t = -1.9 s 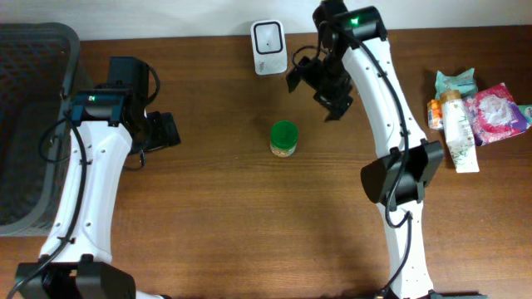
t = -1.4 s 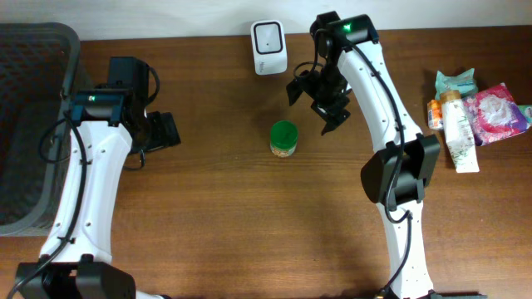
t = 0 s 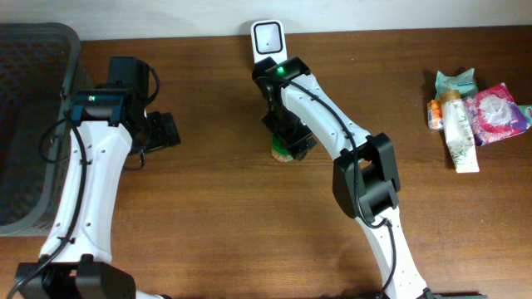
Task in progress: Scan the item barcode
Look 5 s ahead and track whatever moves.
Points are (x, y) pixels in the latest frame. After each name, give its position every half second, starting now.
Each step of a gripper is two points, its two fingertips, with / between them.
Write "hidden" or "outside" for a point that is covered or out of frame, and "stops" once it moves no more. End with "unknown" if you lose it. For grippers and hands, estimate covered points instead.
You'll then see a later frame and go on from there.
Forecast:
robot's right gripper: (279, 135)/(299, 158) (270, 132)/(294, 133) (266, 140)/(293, 119) (280, 112)/(309, 136) (272, 131)/(288, 157) (270, 138)/(291, 145) (269, 137)/(307, 133) (264, 126)/(303, 129) (273, 133)/(305, 146) (274, 139)/(297, 146) (252, 67)/(274, 69)

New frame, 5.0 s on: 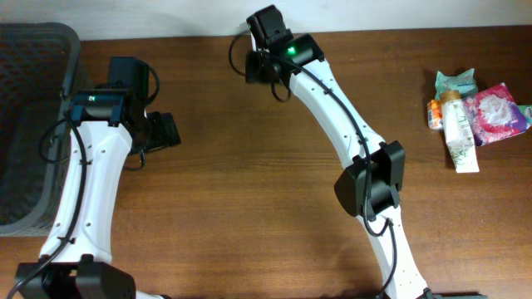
small jar with green lid: hidden hidden (265, 17) (362, 43) (412, 66) (423, 86) stops
robot's right gripper: (252, 67)/(274, 69) outside (258, 16)/(279, 15) (349, 22)/(371, 27) (415, 82)/(437, 93) (419, 56)/(453, 75) (446, 77)/(491, 104) (409, 154)/(458, 172) (405, 166)/(455, 179) (384, 184)/(429, 180) (369, 190)/(412, 182)

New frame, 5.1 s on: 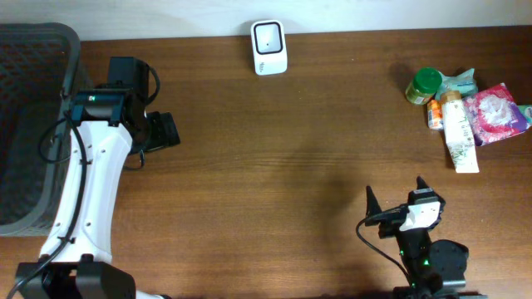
robot's left gripper: (123, 153)/(167, 140) (123, 153)/(167, 140) (123, 153)/(167, 140) (123, 153)/(167, 140) (131, 126)/(176, 114) (154, 168)/(202, 177) (156, 191)/(202, 201) (138, 188)/(184, 190) (121, 194)/(167, 187) stops

